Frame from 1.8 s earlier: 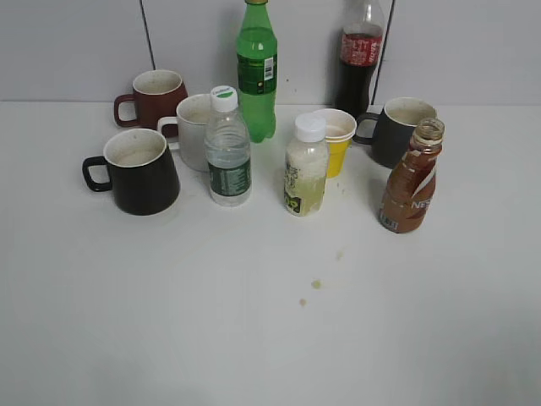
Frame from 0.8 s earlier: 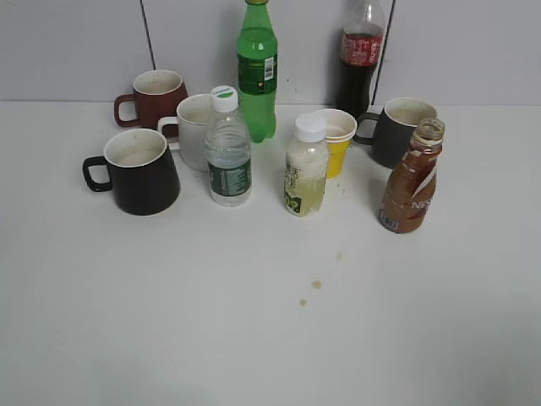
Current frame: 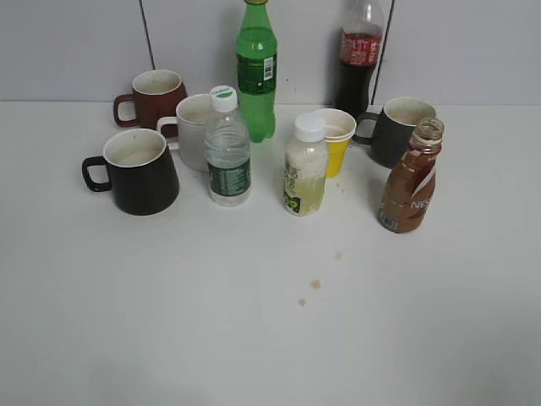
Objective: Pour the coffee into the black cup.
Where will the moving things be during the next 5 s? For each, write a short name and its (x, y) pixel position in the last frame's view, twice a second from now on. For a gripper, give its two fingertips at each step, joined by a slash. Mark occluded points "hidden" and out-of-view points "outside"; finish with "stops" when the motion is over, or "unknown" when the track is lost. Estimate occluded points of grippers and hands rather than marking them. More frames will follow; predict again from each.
black mug: (137, 172) (137, 172) (137, 172) (137, 171) (138, 170) (139, 168) (140, 167) (140, 168) (137, 171) (133, 175) (155, 190)
robot's left gripper: outside outside outside outside/(14, 164) (47, 173)/(72, 178) (71, 161)/(94, 166) (90, 159)/(110, 165) (103, 148)/(122, 154) (116, 146)/(119, 147) (108, 151)/(111, 152) (133, 159)/(136, 160)
robot's right gripper: outside outside (517, 65)/outside (424, 158)/(476, 143) (423, 223)/(472, 211) (422, 231)/(470, 219) (426, 230)/(474, 219) (427, 225)/(476, 214) (398, 207)/(443, 196) (379, 193)/(421, 186) (379, 191)/(415, 182)

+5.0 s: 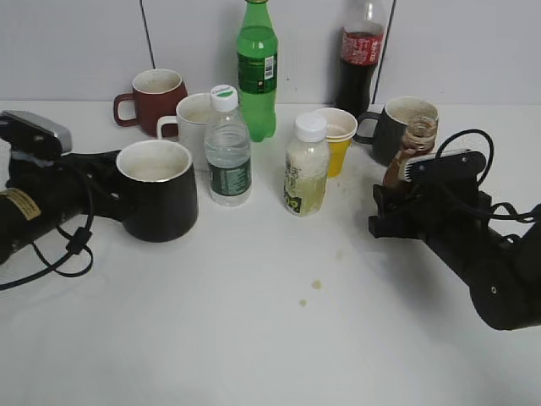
black mug: (155, 190) (238, 234) (272, 227) (290, 222) (291, 224) (292, 227) (291, 226) (261, 212) (195, 185) (129, 158) (127, 166)
brown coffee bottle: (406, 175) (377, 95) (359, 102) (346, 110) (341, 113) (340, 113) (343, 108) (359, 116) (385, 148) (412, 181) (412, 185)
robot's left gripper: (133, 159)/(136, 160) (223, 189)/(225, 191) (269, 182)/(272, 184) (275, 171)/(277, 173) (275, 171)/(277, 173) (277, 173)/(279, 175) (277, 173)/(279, 176) (273, 166)/(276, 168) (201, 137)/(204, 138) (88, 121)/(92, 121) (101, 161)/(104, 161)
robot's right gripper: (379, 191)/(415, 182) (349, 116)/(385, 84) (332, 121)/(355, 77) (335, 117)/(351, 71) (337, 113)/(348, 68) (337, 112)/(348, 67) (337, 112)/(348, 67) (335, 112)/(364, 70) (386, 143)/(426, 132) (386, 199)/(423, 191) (379, 201)/(415, 194)

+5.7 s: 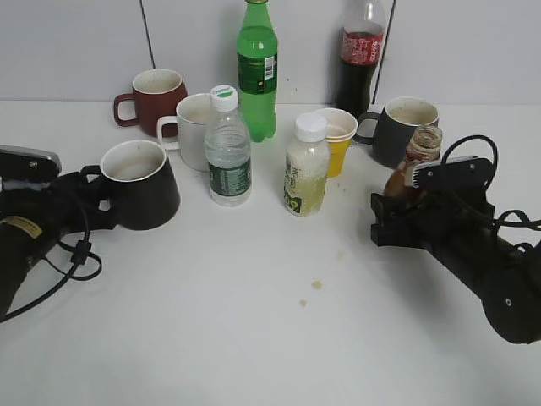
robot's left gripper: (82, 180)/(105, 183) (62, 207)/(87, 210) (38, 222)/(64, 219) outside outside stops
robot's right gripper: (376, 201)/(418, 192) (391, 208)/(440, 198) (412, 252)/(462, 243) (473, 253)/(528, 239) outside outside stops

